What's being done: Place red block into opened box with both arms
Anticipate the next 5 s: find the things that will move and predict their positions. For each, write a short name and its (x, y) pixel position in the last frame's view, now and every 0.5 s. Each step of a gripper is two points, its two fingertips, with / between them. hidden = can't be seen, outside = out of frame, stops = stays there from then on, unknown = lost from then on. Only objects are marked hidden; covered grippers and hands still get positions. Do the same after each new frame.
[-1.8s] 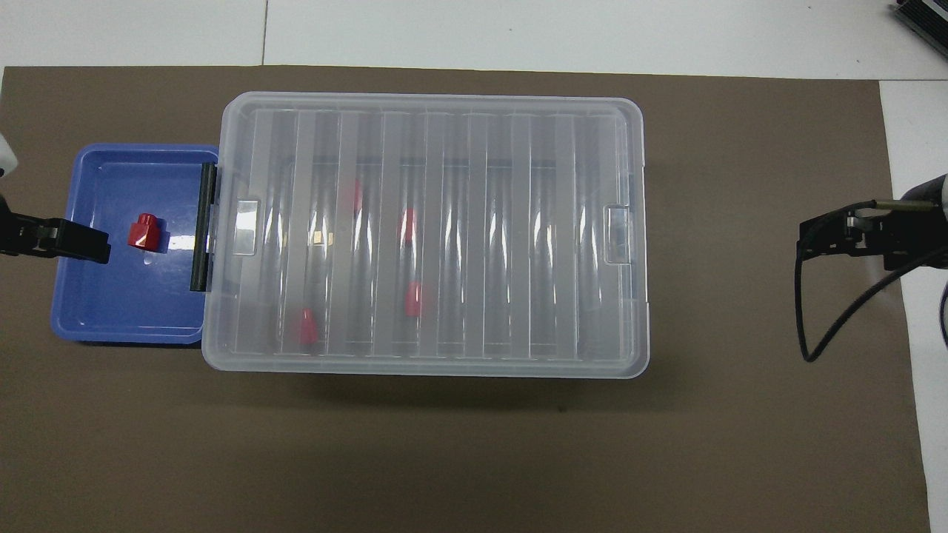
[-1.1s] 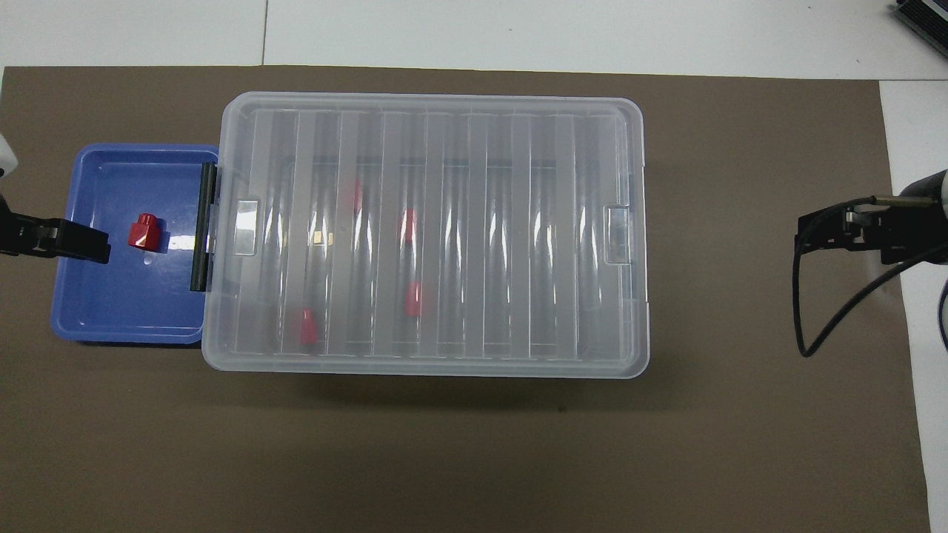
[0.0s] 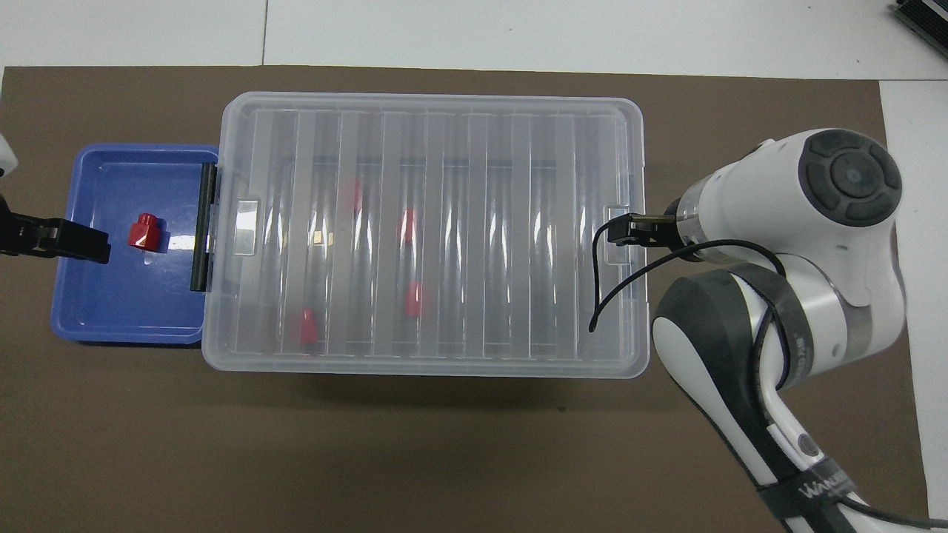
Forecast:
clear plastic box lid: (430, 232) (472, 232) (535, 234) (579, 235) (595, 235) stops
robot's left gripper: (98, 251)/(13, 245) (98, 251)/(13, 245) (98, 251)/(13, 245) (98, 251)/(13, 245) (98, 251)/(13, 245) (97, 257)/(12, 251) (76, 237)/outside (136, 227)/(75, 225) (165, 234)/(113, 233) (166, 235)/(122, 233) (156, 234)/(137, 232)
robot's right gripper: (687, 248)/(625, 242) (731, 254)/(671, 254) (790, 247)/(732, 254) (834, 249)/(775, 256) (855, 251)/(796, 258) (872, 248)/(809, 253) (840, 259)/(770, 249) (877, 243)/(798, 227) stops

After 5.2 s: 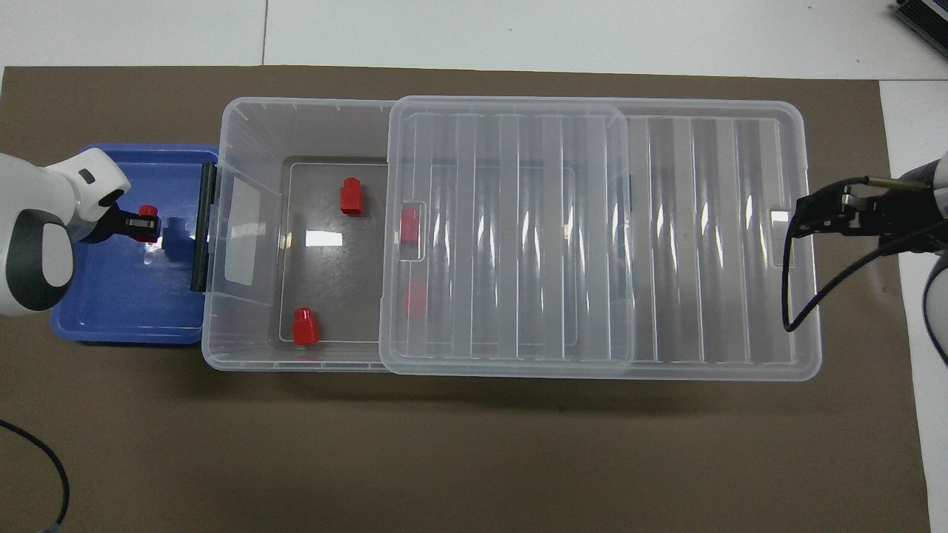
clear plastic box lid: (598, 235) (598, 235) (598, 235) (598, 235) (598, 235) (598, 235) (598, 235) (598, 235) (593, 235) (563, 235) (504, 234)
red block: (145, 224) (131, 198) (252, 184) (316, 209) (327, 238) stops
robot's left gripper: (151, 228)/(131, 227) (133, 197)/(109, 200) (273, 176)/(250, 183) (326, 209)/(306, 215) (332, 236)/(313, 241) (333, 239)/(315, 244) (341, 233)/(301, 244) (311, 204)/(261, 219) (171, 212)/(88, 222) (42, 246)/outside (37, 254)/outside
robot's right gripper: (880, 242)/(800, 226) (879, 242)/(800, 227) (881, 243)/(802, 227) (883, 245)/(804, 228) (882, 248)/(803, 231) (888, 248)/(816, 231) (859, 247)/(849, 245) (849, 245)/(848, 244) (828, 247)/(828, 247) (781, 250)/(780, 249) (708, 250)/(707, 250)

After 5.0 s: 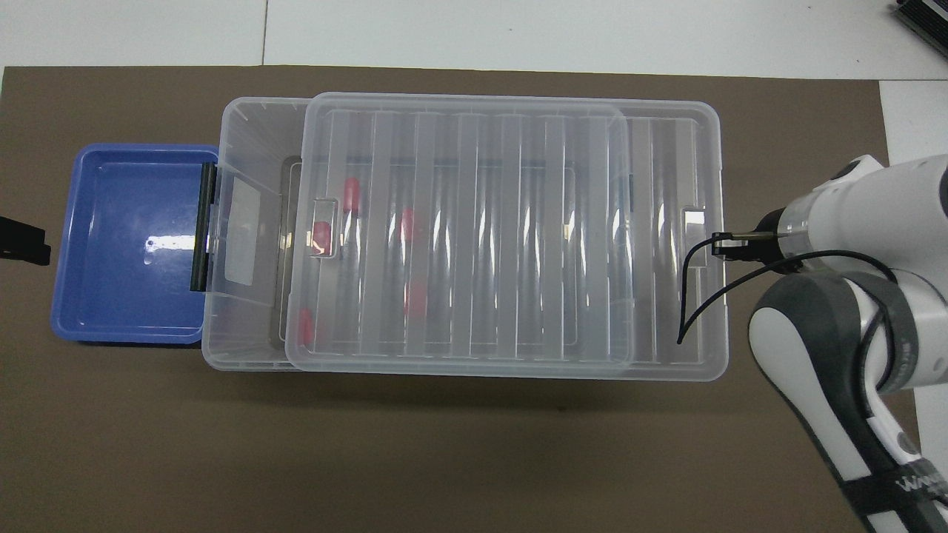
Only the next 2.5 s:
clear plastic box lid: (510, 234) (456, 233) (431, 232) stops
robot's right gripper: (714, 251)/(713, 251) (661, 253)/(660, 253) (655, 250)/(654, 250) (653, 248)/(652, 248) (676, 237)/(675, 237) (798, 245)/(747, 238)

